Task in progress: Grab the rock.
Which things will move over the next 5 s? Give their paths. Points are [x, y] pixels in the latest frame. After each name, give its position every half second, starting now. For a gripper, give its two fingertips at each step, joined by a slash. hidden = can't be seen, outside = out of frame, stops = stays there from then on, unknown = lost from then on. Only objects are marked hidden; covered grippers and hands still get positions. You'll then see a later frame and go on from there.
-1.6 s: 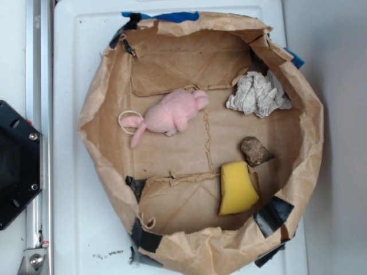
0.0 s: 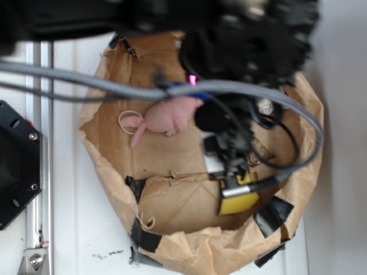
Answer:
robot's right gripper: [201, 81]/[218, 150] [212, 88]/[226, 157] [232, 110]/[249, 172] [224, 114]/[242, 168] [208, 118]/[225, 171] [218, 126]/[237, 177] [222, 129]/[244, 180] [230, 134]/[252, 185] [235, 118]/[259, 166] [238, 118]/[260, 164] [239, 121]/[260, 167]

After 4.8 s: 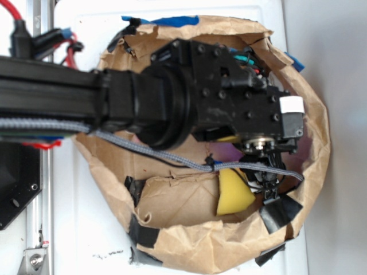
brown rock: hidden hidden hidden hidden hidden [256, 151] [256, 151] [256, 151] hidden hidden [196, 146]
yellow sponge: [234, 190] [236, 190] [237, 190] [238, 190] [238, 190] [238, 190] [238, 190] [238, 190] [225, 195] stops
robot's right gripper: [238, 121]/[260, 167] [241, 126]/[262, 172] [245, 127]/[267, 173] [247, 120]/[269, 166] [246, 120]/[268, 164] [245, 123]/[266, 167] [247, 126]/[266, 165] [249, 129]/[266, 165] [239, 138]/[252, 177] [219, 147]/[226, 198] [204, 130]/[208, 188]

